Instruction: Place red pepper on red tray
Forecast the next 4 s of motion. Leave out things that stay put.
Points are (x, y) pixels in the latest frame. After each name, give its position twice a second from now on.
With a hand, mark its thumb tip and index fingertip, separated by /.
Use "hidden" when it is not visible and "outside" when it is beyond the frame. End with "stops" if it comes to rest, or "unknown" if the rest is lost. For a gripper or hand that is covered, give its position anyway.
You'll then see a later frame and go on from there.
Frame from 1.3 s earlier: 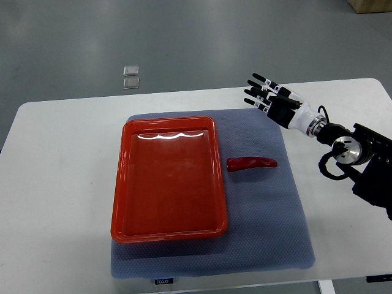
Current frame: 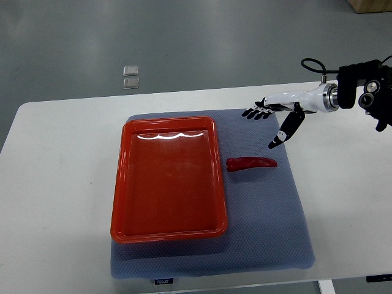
red pepper: (250, 163) (250, 163) (250, 164) (249, 154) (214, 144) (183, 155) (173, 177) stops
black and white robot hand: (270, 146)/(246, 118) (265, 175)/(237, 144) (256, 175)/(237, 156) (253, 160)/(239, 150) (220, 149)/(205, 139) (191, 158)/(171, 145) (184, 170)/(153, 145) (194, 122)/(179, 85) (247, 98)/(229, 71)

